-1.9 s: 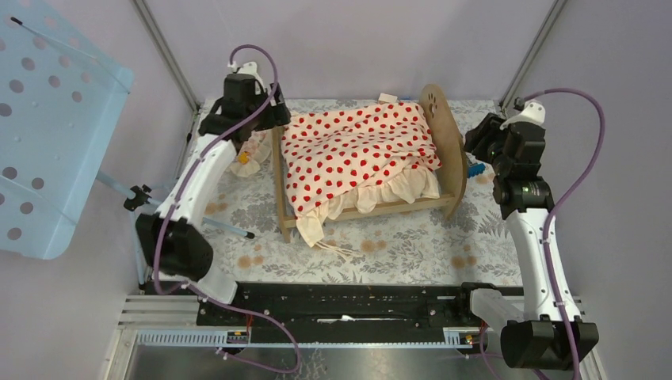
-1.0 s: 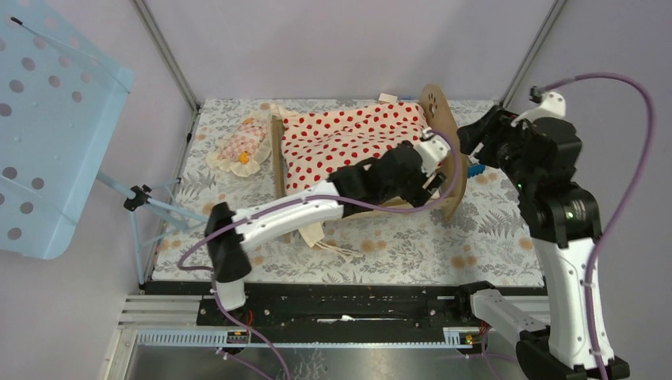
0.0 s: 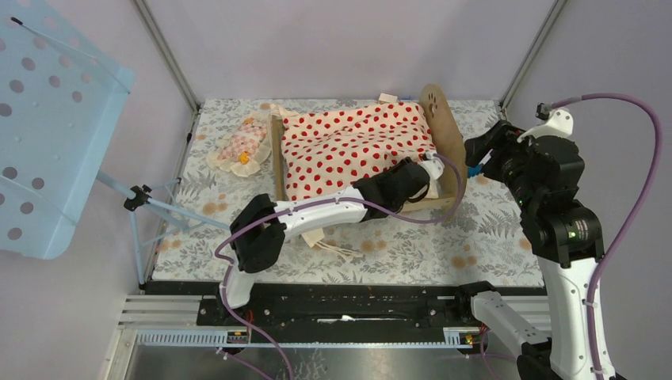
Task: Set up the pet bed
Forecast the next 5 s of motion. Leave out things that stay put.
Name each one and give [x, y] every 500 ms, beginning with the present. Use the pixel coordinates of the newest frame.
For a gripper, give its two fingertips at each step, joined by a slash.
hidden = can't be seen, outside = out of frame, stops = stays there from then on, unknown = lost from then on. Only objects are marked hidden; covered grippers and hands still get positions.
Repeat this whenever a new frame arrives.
red polka-dot ruffled cushion: [357, 160] [349, 156] [341, 152] [339, 149] [339, 148] [339, 148] [340, 149] [343, 154] [346, 156] stops
robot's left gripper: [390, 172]/[394, 177] [360, 154]/[361, 154] [340, 139]/[340, 139] [328, 135]/[328, 135] [329, 135]/[330, 135] [329, 136]/[329, 136] [332, 138]/[333, 138] [352, 146]/[352, 146] [368, 158]/[369, 158] [366, 163]/[367, 163] [356, 166]/[356, 166]
robot's right gripper: [466, 140]/[490, 149] [455, 146]/[477, 153] [422, 160]/[436, 162] [384, 177]/[397, 175] [367, 173]/[382, 168] [367, 177]/[376, 174] [379, 165]/[379, 165] [404, 171]/[404, 171] [429, 163]/[429, 163] [434, 183]/[434, 183] [418, 210]/[433, 209]

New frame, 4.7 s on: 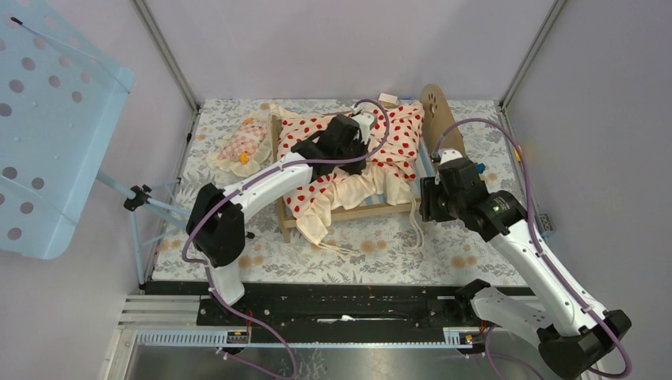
robot's right gripper: [421, 210]/[436, 208] [416, 205]/[424, 204] [407, 200]/[414, 199] [410, 198]/[416, 198] [408, 196]/[414, 196] [409, 195]/[415, 194] [403, 195]/[407, 194] [419, 193]/[419, 193] [432, 179]/[432, 179] [443, 156]/[444, 156] [454, 141]/[456, 140]

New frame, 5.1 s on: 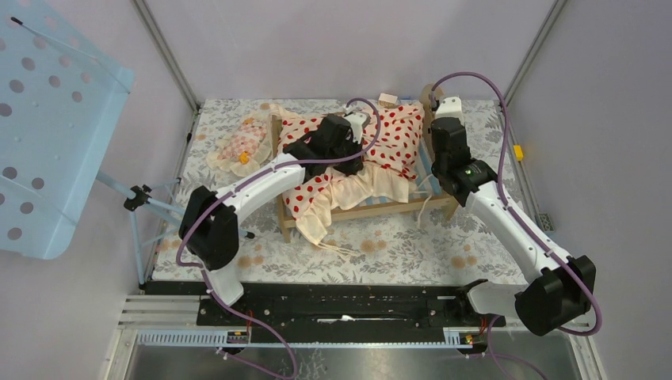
wooden pet bed: [368, 161] [368, 161] [368, 161] [367, 160] [366, 159] [364, 159] [354, 155] [347, 158] [341, 162] [336, 164] [335, 164]
red polka-dot ruffled cushion: [345, 160] [345, 161] [346, 161] [346, 160] [345, 159] [344, 159] [334, 155] [331, 156] [328, 156] stops
robot's left gripper: [361, 166]/[362, 166] [367, 170]/[368, 171] [369, 173]/[370, 173] [360, 160]/[375, 166] [339, 169]/[356, 176] [324, 184]/[341, 190] [322, 182]/[340, 189] [341, 174]/[361, 182] [401, 171]/[429, 184] [416, 174]/[447, 182] [412, 188]/[427, 192]
robot's right gripper: [454, 140]/[456, 139] [441, 146]/[456, 146] [424, 184]/[438, 184] [434, 167]/[464, 170] [448, 156]/[475, 158] [450, 152]/[456, 152] [434, 153]/[440, 154] [414, 171]/[430, 173] [456, 136]/[484, 144] [492, 137]/[515, 153] [461, 176]/[477, 191]

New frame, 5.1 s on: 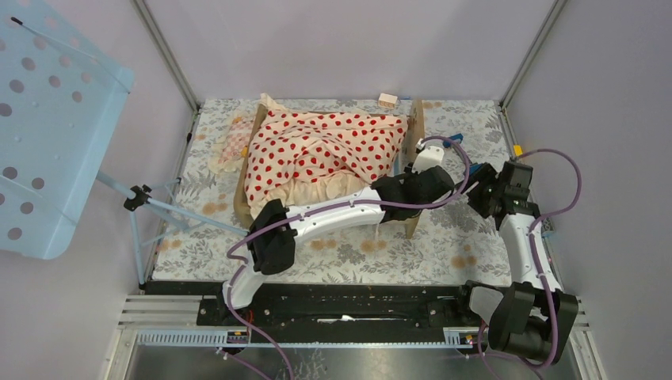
wooden pet bed: [334, 164] [336, 143] [335, 142] [334, 141] [333, 140] [333, 140] [332, 139] [331, 139] [331, 137] stops
red polka-dot ruffled cushion: [323, 155] [329, 127] [329, 127] [327, 126] [326, 125] [326, 125] [324, 124] [321, 123] [317, 122] [313, 121] [310, 120]
robot's left gripper: [415, 188]/[424, 191] [404, 176]/[408, 177] [404, 175]/[408, 176] [403, 174]/[407, 176] [402, 174]/[406, 175] [401, 174]/[405, 175] [399, 173]/[403, 174] [398, 171]/[402, 172] [395, 161]/[399, 162] [392, 160]/[396, 161] [389, 156]/[393, 157]
robot's right gripper: [455, 186]/[468, 201] [433, 199]/[442, 212] [417, 196]/[424, 205] [401, 195]/[407, 205] [392, 194]/[397, 203] [392, 197]/[392, 198] [400, 196]/[400, 196] [409, 205]/[411, 207] [398, 188]/[403, 191] [391, 187]/[396, 188] [380, 182]/[386, 181]

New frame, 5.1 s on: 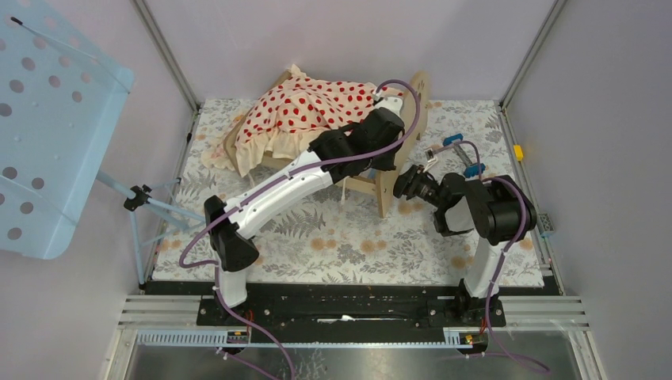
wooden pet bed: [329, 133] [329, 133] [329, 132] [329, 132] [329, 132] [330, 135] [332, 139] [341, 143] [354, 142] stops
red polka-dot ruffled cushion: [310, 120] [310, 120] [308, 119] [308, 119] [309, 119] [311, 120] [321, 124] [334, 127] [347, 129] stops
robot's left gripper: [388, 156]/[392, 157] [387, 155]/[391, 156] [386, 150]/[391, 150] [386, 152]/[390, 153] [387, 154]/[391, 154] [390, 157]/[395, 158] [397, 174]/[402, 176] [417, 172]/[424, 174] [429, 179]/[448, 186] [394, 162]/[421, 174] [251, 121]/[273, 115]
robot's right gripper: [378, 181]/[384, 180] [379, 191]/[379, 191] [380, 205]/[380, 205] [373, 213]/[373, 213] [375, 214]/[375, 214] [382, 212]/[382, 212] [386, 216]/[386, 216] [400, 217]/[400, 217] [410, 221]/[410, 221] stops

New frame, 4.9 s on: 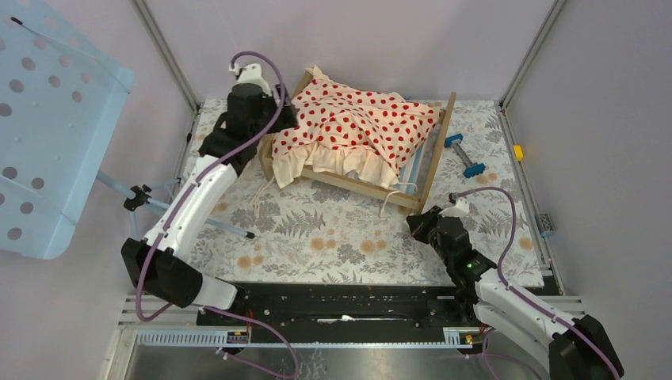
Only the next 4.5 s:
wooden pet bed: [357, 142] [357, 142] [357, 142] [358, 141] [360, 138] [345, 138] [338, 139] stops
red polka-dot ruffled cushion: [350, 131] [350, 131] [350, 131] [350, 131] [349, 130] [330, 136] [320, 139] stops
robot's left gripper: [271, 115]/[296, 110] [243, 135]/[259, 129] [255, 140]/[270, 135] [265, 143]/[276, 140] [272, 152]/[275, 151] [252, 173]/[255, 172] [246, 176]/[252, 174] [251, 135]/[273, 130] [380, 201]/[395, 209] [381, 199]/[397, 205]

